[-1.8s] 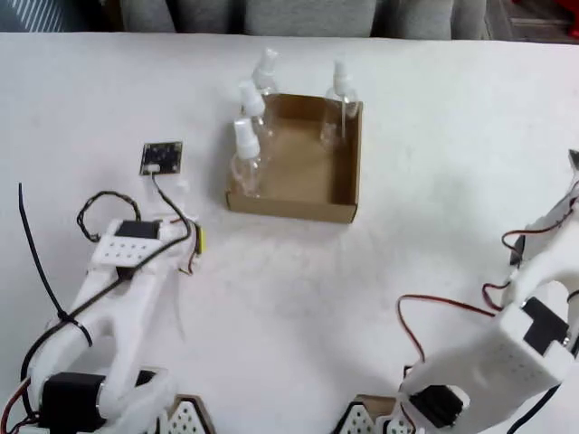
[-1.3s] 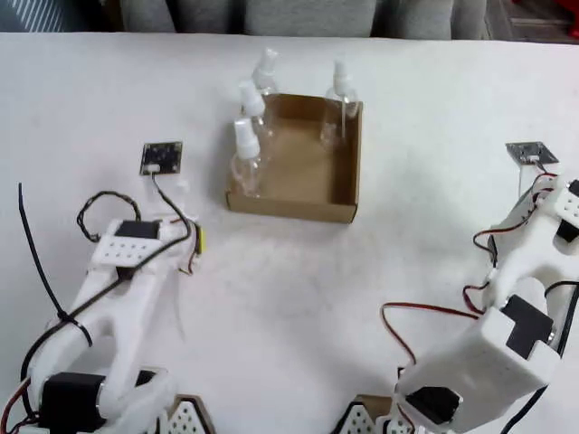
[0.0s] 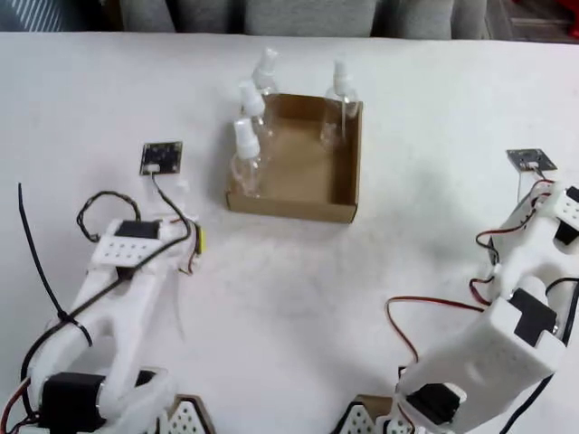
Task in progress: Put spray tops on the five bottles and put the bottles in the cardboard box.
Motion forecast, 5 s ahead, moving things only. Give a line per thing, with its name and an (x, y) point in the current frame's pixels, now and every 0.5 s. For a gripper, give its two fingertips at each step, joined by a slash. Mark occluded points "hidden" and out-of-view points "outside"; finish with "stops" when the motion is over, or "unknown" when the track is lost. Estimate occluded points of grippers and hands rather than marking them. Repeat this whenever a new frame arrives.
clear plastic bottle: hidden hidden hidden hidden hidden hidden hidden (376, 138) (280, 210) (266, 235) (265, 238)
white spray top: hidden hidden hidden hidden hidden hidden hidden hidden hidden (86, 82) (161, 5)
left gripper: (172, 244)/(190, 246) (172, 244)/(190, 246) (172, 244)/(190, 246) (172, 244)/(190, 246) (172, 244)/(190, 246) (172, 245)/(190, 246) (172, 245)/(190, 247) (160, 237)/(180, 237) (123, 196)/(147, 192) (75, 83)/(114, 76) (136, 0)/(185, 0)
right gripper: (494, 259)/(535, 282) (496, 258)/(532, 280) (498, 252)/(524, 270) (505, 239)/(532, 253) (476, 205)/(509, 216) (441, 148)/(480, 152) (411, 105)/(456, 107) (351, 138)/(401, 132) (253, 219)/(301, 194) (239, 244)/(278, 220) (239, 248)/(277, 223)

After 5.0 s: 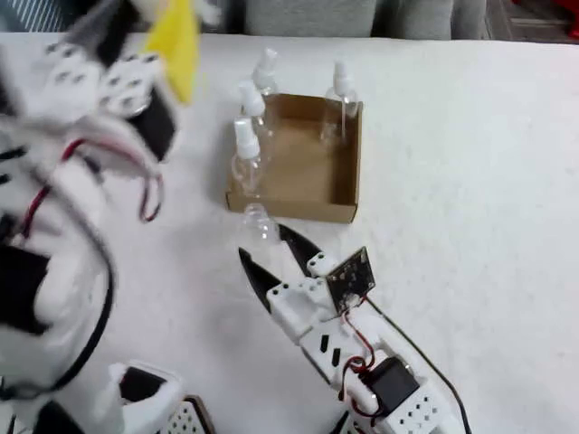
white spray top: (161, 5) (200, 42) (226, 80) (230, 108) (231, 109) (221, 102) (212, 94) (214, 115) (240, 142) (257, 163) (255, 184)
left gripper: (136, 0)/(185, 0) (185, 42)/(224, 45) (217, 81)/(249, 86) (220, 108)/(252, 114) (221, 109)/(254, 115) (212, 102)/(246, 106) (204, 96)/(238, 97) (208, 120)/(239, 122) (233, 147)/(262, 151) (250, 170)/(276, 174) (249, 190)/(275, 194)

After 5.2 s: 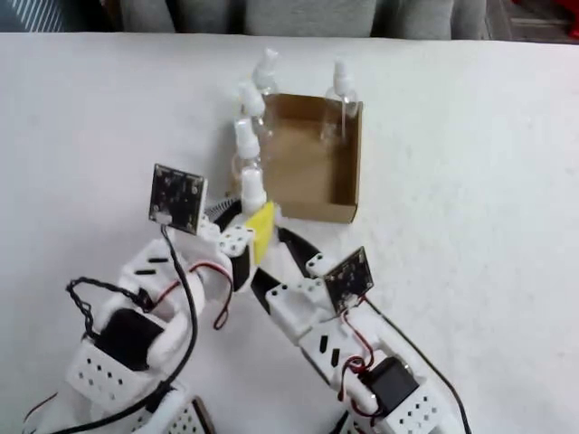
clear plastic bottle: (264, 241) (264, 241) (263, 241) (271, 228) (284, 207) (293, 196) (284, 199) (292, 191) (300, 182) (303, 179) (318, 151)
white spray top: (253, 193) (254, 192) (256, 192) (270, 179) (292, 160) (297, 153) (265, 168) (289, 157) (314, 146) (318, 138) (330, 108)
left gripper: (246, 198)/(273, 202) (247, 200)/(286, 209) (248, 202)/(299, 216) (215, 198)/(265, 208) (170, 192)/(210, 194) (172, 201)/(201, 203) (181, 216)/(208, 215) (184, 217)/(210, 216) (186, 219)/(211, 218) (187, 231)/(201, 232) (181, 246)/(189, 248)
right gripper: (239, 251)/(276, 227) (239, 251)/(276, 227) (239, 251)/(277, 227) (248, 236)/(288, 214) (262, 212)/(307, 193) (270, 199)/(316, 177) (258, 206)/(299, 177) (269, 194)/(313, 170) (280, 182)/(326, 163) (282, 176)/(329, 161) (297, 146)/(343, 137)

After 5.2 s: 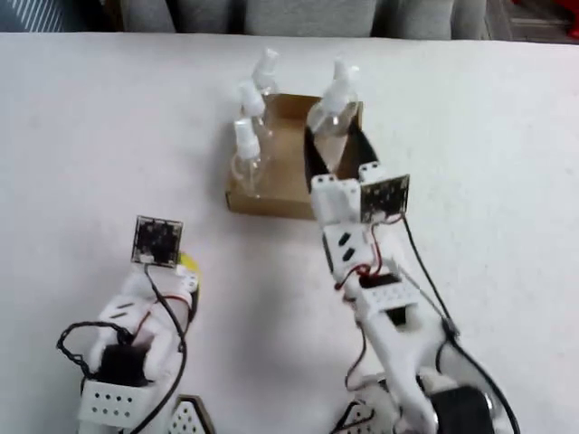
clear plastic bottle: (327, 132) (337, 124) (335, 124) (337, 125) (309, 132) (299, 169) (289, 207) (286, 214) (285, 213) (291, 194) (302, 164)
white spray top: (340, 90) (349, 81) (344, 81) (348, 84) (323, 91) (314, 130) (306, 169) (310, 186) (317, 198) (323, 181) (330, 145)
left gripper: (177, 251)/(185, 252) (178, 250)/(185, 251) (178, 250)/(185, 251) (178, 241)/(186, 242) (244, 234)/(251, 232) (262, 245)/(268, 247) (279, 256)/(285, 261) (281, 256)/(286, 261) (279, 253)/(283, 257) (252, 261)/(257, 265) (209, 277)/(216, 280)
right gripper: (307, 126)/(353, 120) (317, 114)/(360, 110) (314, 112)/(356, 108) (316, 115)/(358, 111) (289, 128)/(332, 123) (280, 169)/(323, 158) (271, 210)/(315, 194) (270, 218)/(315, 202) (272, 219)/(317, 204) (279, 198)/(324, 186) (289, 165)/(334, 156)

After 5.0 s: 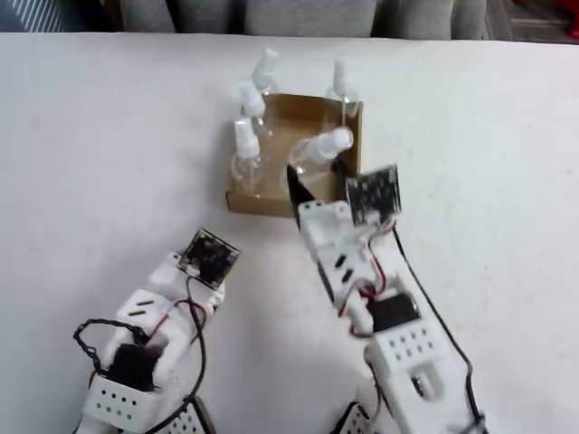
clear plastic bottle: (302, 164) (317, 142) (326, 138) (335, 137) (339, 134) (339, 132) (339, 135) (339, 139) (339, 143) stops
white spray top: (330, 145) (337, 113) (341, 108) (346, 106) (350, 101) (349, 97) (349, 102) stops
right gripper: (289, 165)/(334, 156) (303, 136)/(345, 131) (307, 136)/(348, 129) (315, 137)/(354, 131) (319, 133)/(359, 128) (319, 130)/(358, 125) (320, 135)/(359, 130) (321, 143)/(360, 137) (322, 152)/(361, 143) (324, 153)/(370, 143) (329, 152)/(394, 143)

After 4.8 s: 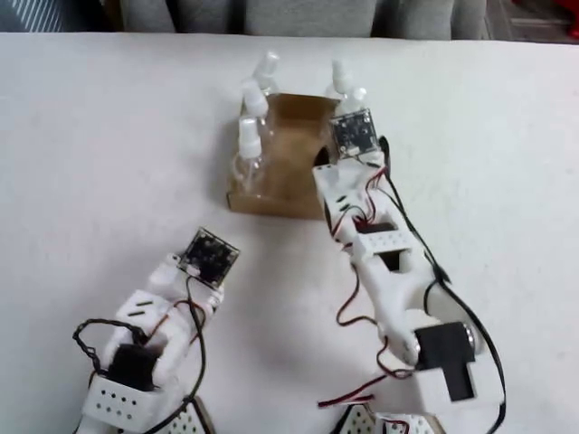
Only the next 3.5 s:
left gripper: (209, 277)/(216, 280) (209, 277)/(216, 280) (200, 276)/(207, 280) (186, 275)/(194, 278) (177, 281)/(185, 284) (176, 293)/(183, 295) (174, 303)/(181, 306) (173, 312)/(180, 315)
right gripper: (325, 146)/(383, 137) (335, 161)/(412, 152) (351, 193)/(395, 189) (385, 212)/(402, 212) (356, 269)/(372, 266) (338, 302)/(354, 297) stops

